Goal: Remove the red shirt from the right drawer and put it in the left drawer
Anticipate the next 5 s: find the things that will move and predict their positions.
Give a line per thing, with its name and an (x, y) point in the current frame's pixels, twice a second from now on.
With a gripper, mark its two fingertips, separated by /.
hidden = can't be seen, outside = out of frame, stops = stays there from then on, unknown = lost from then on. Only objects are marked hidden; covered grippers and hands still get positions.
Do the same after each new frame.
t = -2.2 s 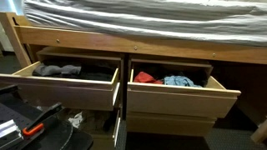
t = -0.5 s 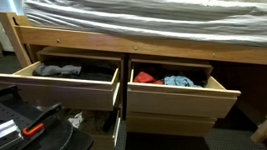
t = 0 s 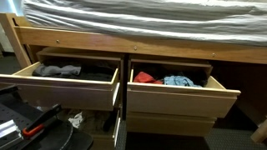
black two-finger gripper: outside outside outside outside outside outside (114, 6)/(131, 11) (114, 19)/(131, 24) (121, 26)/(139, 29) (128, 33)/(148, 35) (133, 40)/(153, 41)

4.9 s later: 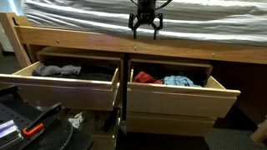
black two-finger gripper: (135, 39)/(155, 40) (123, 47)/(142, 50) (124, 51)/(143, 53) (135, 58)/(151, 57) (138, 61)/(153, 60) (138, 62)/(153, 63) (139, 63)/(155, 63) (141, 65)/(157, 64) (149, 76)/(165, 76) (154, 85)/(171, 86) (151, 80)/(167, 82)

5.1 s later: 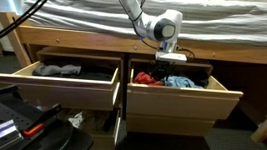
black two-finger gripper: (150, 80)/(166, 81) (147, 78)/(163, 80) (141, 77)/(156, 78) (141, 80)/(156, 82) (145, 86)/(160, 87) (151, 91)/(167, 92) (141, 84)/(156, 85) (142, 87)/(157, 88) (151, 96)/(166, 98) (148, 93)/(164, 96) (146, 91)/(161, 93)

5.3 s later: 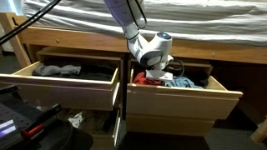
red shirt: (146, 81) (146, 81) (146, 81) (146, 81) (146, 81) (149, 82) (152, 80) (155, 74) (158, 69) (165, 65) (172, 61)
black two-finger gripper: (145, 89)/(159, 91) (143, 87)/(155, 90) (149, 90)/(151, 90) (157, 98)/(159, 98) (163, 102)/(165, 102) (170, 94)/(172, 95) (173, 78)/(175, 79) (168, 59)/(170, 59) (166, 41)/(168, 41) (179, 36)/(181, 36) (192, 30)/(195, 31)

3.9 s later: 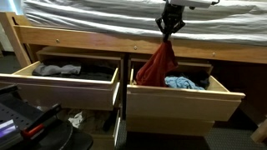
red shirt: (157, 70) (164, 66) (171, 62) (202, 58) (181, 48) (147, 47) (135, 51) (135, 50) (143, 47) (132, 48) (112, 47)
black two-finger gripper: (164, 42)/(166, 42) (177, 36)/(179, 37) (190, 31)/(193, 31) (220, 13)/(224, 14) outside outside outside outside outside outside outside

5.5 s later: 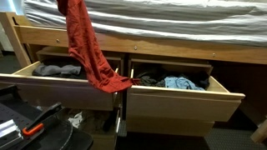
red shirt: (91, 50) (96, 51) (111, 48) (97, 52) (80, 53) (36, 49) (23, 42) (80, 32) (70, 42) (68, 47) (81, 73)

